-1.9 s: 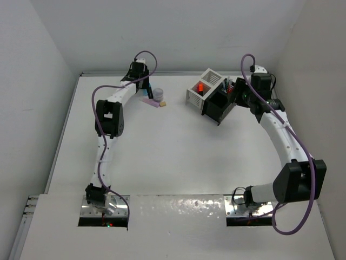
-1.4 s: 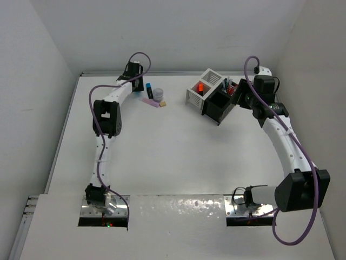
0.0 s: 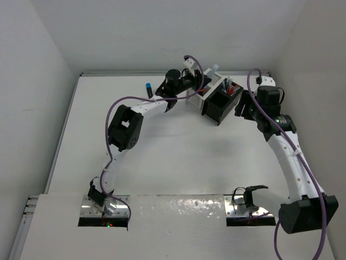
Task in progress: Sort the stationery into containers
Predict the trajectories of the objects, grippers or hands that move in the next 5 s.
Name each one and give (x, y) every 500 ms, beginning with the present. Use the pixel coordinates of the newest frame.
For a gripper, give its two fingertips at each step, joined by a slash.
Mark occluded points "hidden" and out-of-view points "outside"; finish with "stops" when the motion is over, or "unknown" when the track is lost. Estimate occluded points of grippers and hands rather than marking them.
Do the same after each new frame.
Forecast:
light blue highlighter: (212, 73) (209, 77) (207, 89) (206, 90) stops
black highlighter with blue cap: (149, 91) (149, 91) (149, 91) (149, 91) (149, 91) (149, 91) (149, 90) (153, 86) (208, 62) (208, 75) (204, 81)
robot's left gripper: (208, 77)/(210, 79) (206, 82)/(209, 84) (204, 81)/(209, 84) (204, 78)/(211, 84) (155, 49)/(162, 49) (139, 90)/(151, 89) (141, 90)/(150, 89) (147, 82)/(151, 82) (207, 52)/(211, 55) (208, 75)/(211, 77) (202, 80)/(205, 82)
robot's right gripper: (237, 108)/(250, 110) (242, 110)/(256, 111) (242, 109)/(257, 110) (242, 109)/(258, 110) (227, 109)/(241, 109) (220, 104)/(233, 105) (220, 105)/(232, 107) (221, 104)/(233, 106) (223, 109)/(236, 110) (230, 115)/(244, 116) (231, 113)/(244, 113)

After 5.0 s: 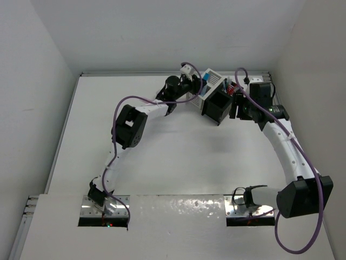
black highlighter with blue cap: (204, 81) (199, 87) hidden (196, 90) stops
lilac highlighter: (150, 102) (150, 102) (150, 102) (150, 102) (150, 102) (150, 102) hidden hidden hidden hidden (198, 62)
robot's left gripper: (202, 80)/(206, 82) (198, 81)/(204, 86) (198, 74)/(208, 83) (145, 50)/(155, 52) (137, 86)/(147, 91) (140, 93)/(150, 98) (138, 104)/(146, 109) (144, 101)/(147, 115) (147, 110)/(148, 115) (152, 103)/(153, 106) (193, 57)/(195, 60)
robot's right gripper: (231, 113)/(245, 114) (231, 112)/(245, 113) (232, 111)/(247, 112) (224, 112)/(237, 113) (220, 112)/(232, 114) (222, 112)/(234, 114) (225, 113)/(238, 115) (225, 116)/(238, 118) (226, 117)/(239, 119) (230, 115)/(243, 118) (228, 114)/(241, 118)

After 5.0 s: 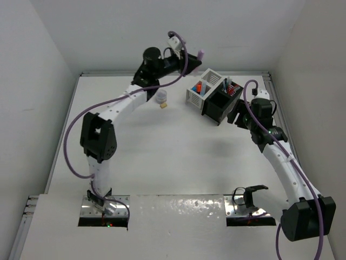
lilac highlighter: (198, 62) (201, 77) (203, 82) (201, 87) stops
robot's left gripper: (197, 58)/(199, 61) (202, 74)/(205, 76) (202, 82)/(204, 83) (194, 82)/(206, 90) (174, 38)/(185, 42) (103, 80)/(120, 79) (108, 95)/(125, 94) (104, 95)/(121, 93) (105, 96)/(122, 94) (107, 99)/(123, 97) (109, 102)/(125, 100)
robot's right gripper: (229, 115)/(242, 118) (232, 112)/(246, 115) (237, 114)/(252, 116) (237, 114)/(253, 115) (214, 88)/(222, 87) (155, 80)/(171, 75) (157, 99)/(173, 96) (158, 97)/(167, 97) (153, 92)/(163, 90) (200, 38)/(211, 39) (210, 70)/(220, 72)

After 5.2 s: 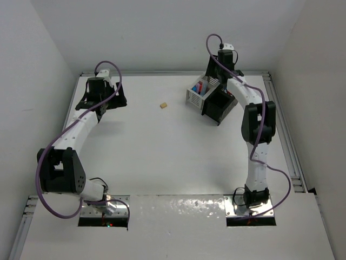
robot's left gripper: (110, 102)/(125, 100) (110, 102)/(126, 100) (110, 103)/(126, 100) (111, 94)/(126, 93) (113, 95)/(128, 95) (113, 95)/(128, 95) (113, 95)/(128, 95) (113, 95)/(129, 95) (113, 95)/(129, 95) (116, 95)/(131, 95) (118, 93)/(133, 94)
robot's right gripper: (209, 71)/(219, 73) (209, 73)/(219, 74) (207, 74)/(218, 75) (208, 77)/(219, 77) (208, 78)/(219, 78) (208, 78)/(219, 78) (210, 78)/(221, 78) (210, 76)/(221, 76) (212, 84)/(224, 83) (209, 96)/(220, 96) (209, 102)/(220, 101)

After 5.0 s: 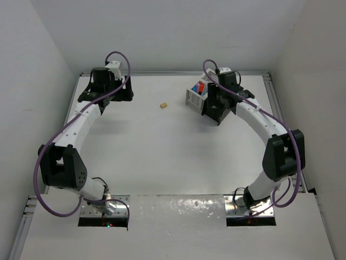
small clear round jar: (214, 104) (213, 104) (213, 104) (211, 108) (208, 110) (211, 105) (217, 97) (218, 96) hidden hidden hidden
robot's right gripper: (209, 102)/(220, 101) (209, 102)/(220, 101) (208, 102)/(219, 102) (207, 105)/(218, 105) (201, 110)/(212, 110) (201, 110)/(211, 110) (212, 96)/(223, 98) (216, 94)/(227, 95) (216, 95)/(227, 96) (217, 97)/(228, 99) (216, 97)/(226, 99)

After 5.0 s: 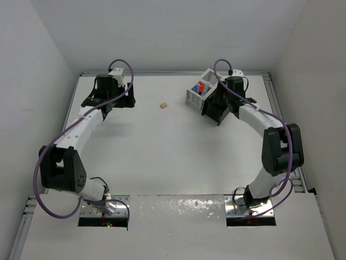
small yellow eraser: (163, 105) (163, 105) (163, 105) hidden hidden hidden hidden (219, 68) (221, 72) hidden hidden
robot's left gripper: (120, 100)/(135, 101) (120, 100)/(135, 101) (151, 95)/(160, 98) (158, 108)/(169, 114) (161, 104)/(167, 108) (162, 106)/(164, 108) (175, 52)/(179, 54) (218, 70)/(221, 72) (220, 73)/(222, 74) (215, 74)/(218, 75) (211, 72)/(221, 76)
robot's right gripper: (216, 97)/(226, 99) (216, 97)/(230, 99) (222, 83)/(230, 83) (226, 91)/(236, 91) (226, 92)/(235, 91) (227, 89)/(236, 89) (230, 102)/(239, 102) (244, 98)/(254, 99) (258, 107)/(269, 109) (255, 103)/(267, 106) (254, 104)/(266, 106)

